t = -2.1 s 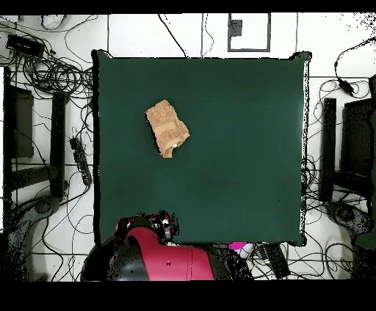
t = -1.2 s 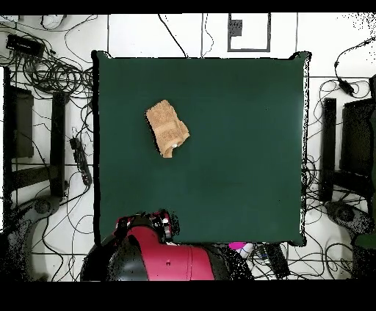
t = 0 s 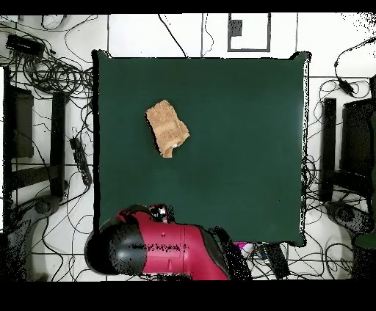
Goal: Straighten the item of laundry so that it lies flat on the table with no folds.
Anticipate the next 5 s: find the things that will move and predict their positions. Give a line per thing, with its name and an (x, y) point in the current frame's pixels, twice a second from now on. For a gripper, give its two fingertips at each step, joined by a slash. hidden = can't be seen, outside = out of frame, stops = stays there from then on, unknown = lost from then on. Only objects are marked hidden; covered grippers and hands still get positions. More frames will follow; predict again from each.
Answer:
gripper: (147, 209)/(161, 207) (150, 184)/(164, 183) (156, 168)/(169, 166) (161, 164)/(174, 163) (161, 152)/(173, 150) (158, 131)/(170, 128) (155, 127)/(168, 124) (162, 135)/(173, 133) (162, 145)/(173, 142) (158, 146)/(170, 144) (149, 146)/(161, 145)

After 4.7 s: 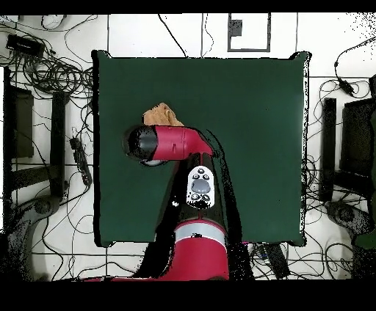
tan towel: (164, 130) (163, 130) (163, 131) (162, 131) (160, 132) (160, 132) (160, 132) (160, 132) (160, 132) (159, 133) (155, 135)
gripper: (155, 147)/(166, 145) (148, 146)/(158, 145) (159, 147)/(159, 147) (165, 150)/(165, 150) (162, 147)/(162, 147) (160, 139)/(172, 138) (158, 133)/(171, 132) (164, 135)/(176, 135) (165, 138)/(177, 138) (166, 143)/(177, 144) (160, 147)/(171, 148)

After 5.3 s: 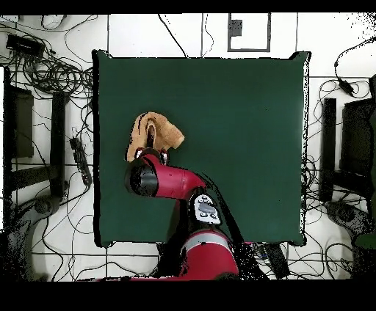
gripper: (149, 147)/(161, 149) (133, 150)/(135, 150) (132, 154)/(132, 154) (143, 157)/(148, 157) (148, 152)/(161, 153) (161, 142)/(173, 144) (176, 144)/(188, 146) (166, 149)/(177, 150) (143, 159)/(154, 160) (151, 149)/(163, 151) (153, 145)/(164, 146)

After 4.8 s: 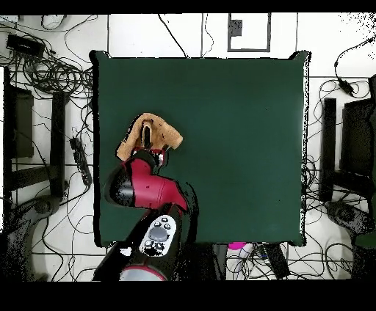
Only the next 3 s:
gripper: (154, 143)/(165, 145) (148, 152)/(159, 153) (140, 154)/(150, 155) (138, 149)/(149, 150) (142, 142)/(153, 144) (138, 129)/(149, 131) (137, 126)/(148, 126)

